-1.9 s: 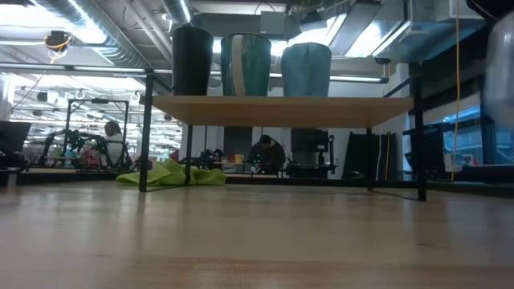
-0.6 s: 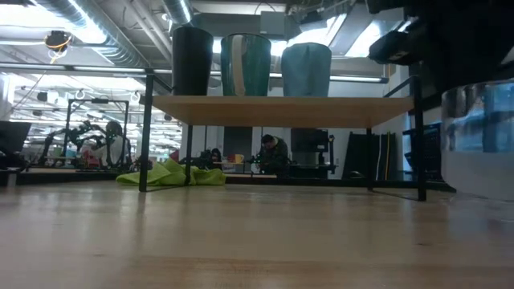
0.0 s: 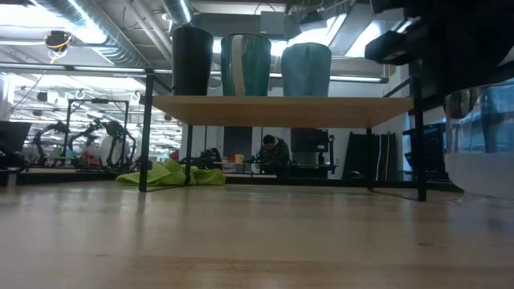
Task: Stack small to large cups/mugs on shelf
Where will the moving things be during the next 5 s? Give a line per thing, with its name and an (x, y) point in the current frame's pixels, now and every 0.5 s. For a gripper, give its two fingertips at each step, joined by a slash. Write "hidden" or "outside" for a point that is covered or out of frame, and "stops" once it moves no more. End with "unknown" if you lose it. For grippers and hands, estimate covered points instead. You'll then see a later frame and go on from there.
clear glass mug with white band: (489, 144) (488, 151) (488, 157) (488, 162) stops
robot's right gripper: (461, 110)/(458, 111) (463, 110)/(456, 111) (473, 110)/(447, 113) (448, 56)/(433, 65) (492, 16)/(492, 30) outside outside (507, 50)/outside outside outside outside

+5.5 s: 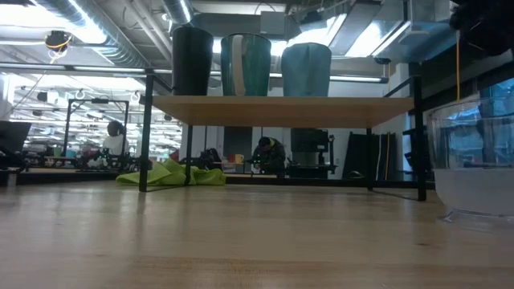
clear glass mug with white band: (480, 161) (481, 161) (480, 161) (479, 161) (483, 160) (440, 151) (396, 142) (391, 113) (412, 134) (424, 140) (432, 140)
robot's right gripper: outside outside outside outside outside (463, 36)/(468, 38) (411, 19)/(414, 20) (406, 21)/(406, 21) (395, 16)/(401, 22) outside outside

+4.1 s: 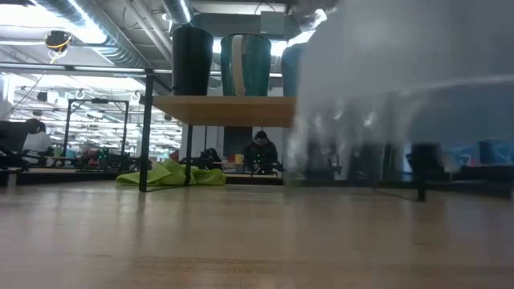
clear glass mug with white band: (418, 140) (425, 140) (433, 140) (434, 140) (425, 140) (409, 132) (355, 105) (305, 92) hidden hidden hidden
robot's right gripper: (403, 9)/(415, 20) outside outside outside outside (437, 31)/(442, 37) (383, 22)/(384, 23) (319, 23)/(320, 24) outside outside outside

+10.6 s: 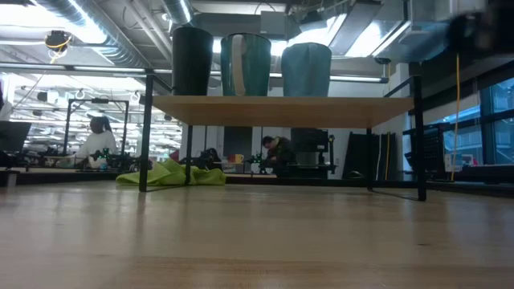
clear glass mug with white band: hidden hidden hidden (27, 21) (31, 43) (35, 66) (35, 87) (34, 112) (35, 124) (36, 133) (37, 141)
robot's left gripper: outside outside outside outside outside outside (50, 33)/(50, 33) (23, 70)/(24, 70) (58, 77)/(60, 77) (64, 81)/(66, 80) (49, 110)/(50, 110)

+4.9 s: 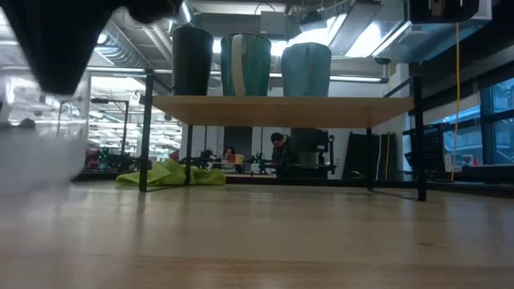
robot's left gripper: (51, 98)/(53, 97) (44, 107)/(45, 107) (66, 88)/(84, 82) (80, 0)/outside outside outside outside outside outside outside outside

